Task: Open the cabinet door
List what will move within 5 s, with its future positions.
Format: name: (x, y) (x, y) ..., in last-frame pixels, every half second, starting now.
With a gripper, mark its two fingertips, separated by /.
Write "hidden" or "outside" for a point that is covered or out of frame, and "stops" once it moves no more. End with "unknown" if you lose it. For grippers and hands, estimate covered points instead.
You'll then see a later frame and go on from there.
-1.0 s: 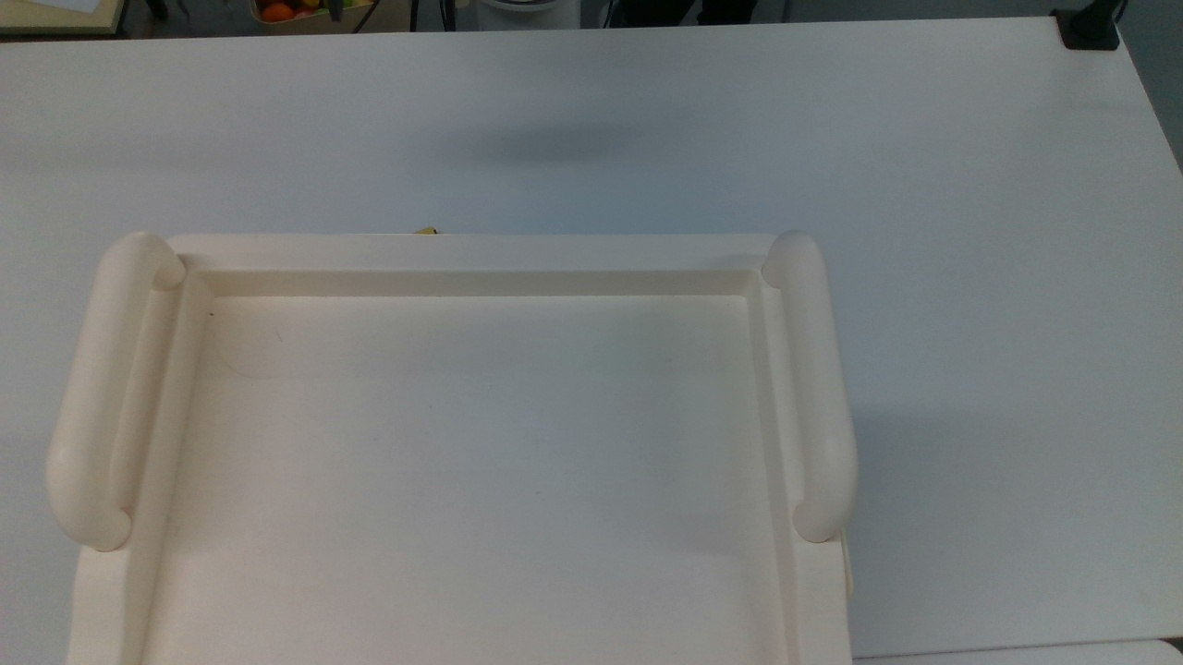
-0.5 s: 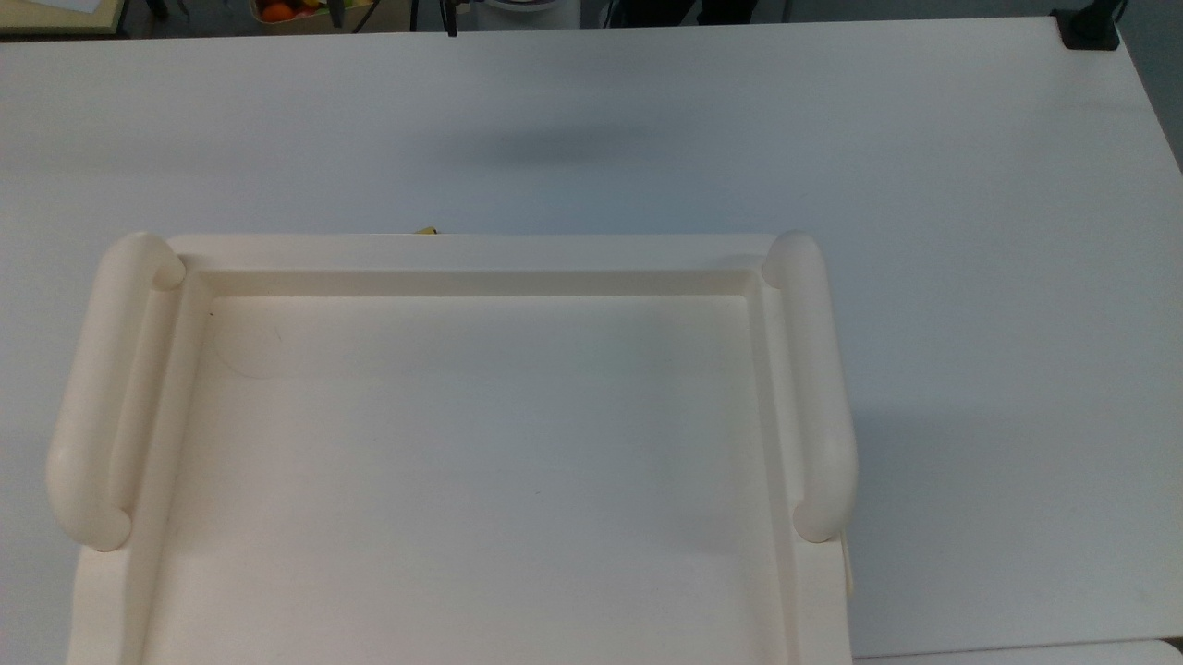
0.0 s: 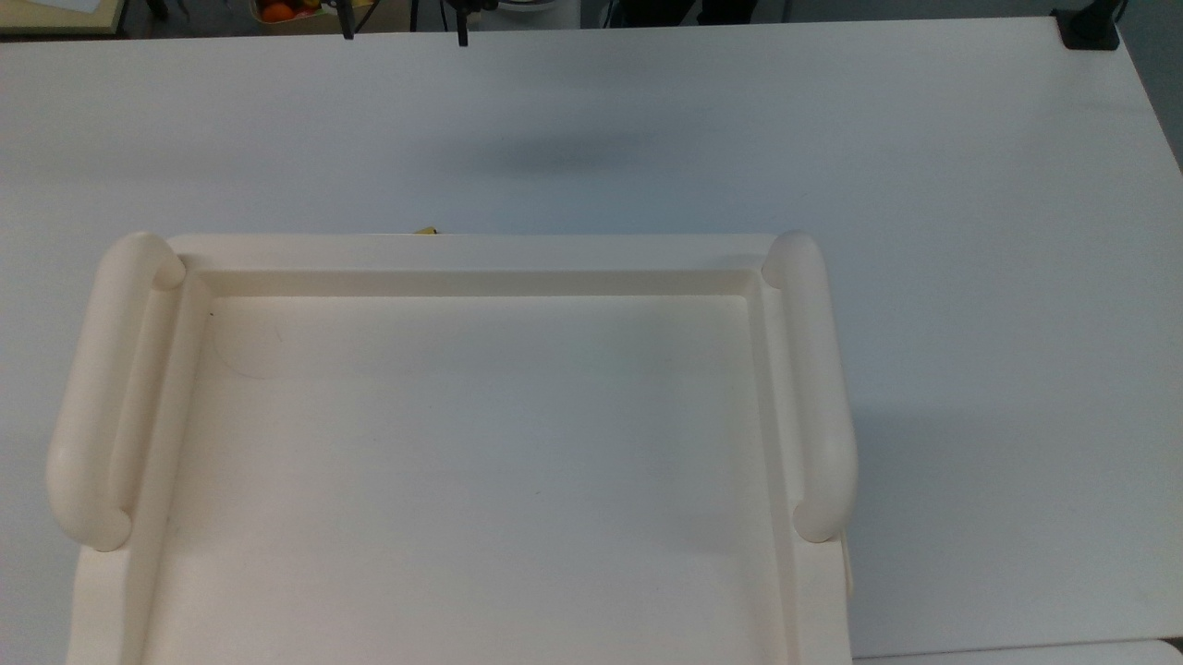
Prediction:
gripper: (362, 43)/(464, 51) (411, 64)/(521, 67) (493, 115)/(614, 112) (501, 144)/(629, 140) (590, 170)/(717, 160) (589, 286)/(711, 286) (599, 319)/(699, 321) (637, 328)/(680, 329) (657, 325)/(678, 326) (652, 293)/(672, 294) (585, 250)/(655, 258)

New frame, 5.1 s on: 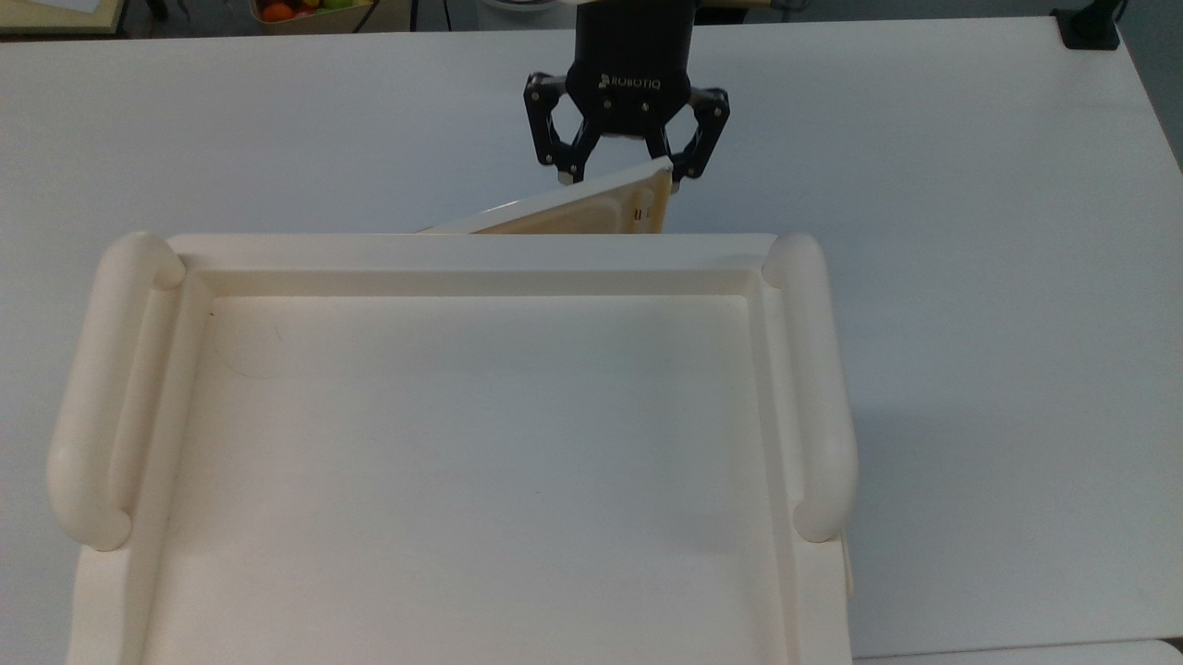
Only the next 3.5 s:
cream cabinet door: (492, 277) (476, 254) (465, 237) (457, 226) (450, 220) (436, 210) (383, 183) (322, 174)
gripper: (581, 223)/(652, 230) (558, 93)/(660, 102) (564, 28)/(692, 32) (597, 99)/(737, 93) (641, 193)/(770, 186) (603, 205)/(718, 207) (496, 137)/(601, 149) (461, 103)/(562, 118)

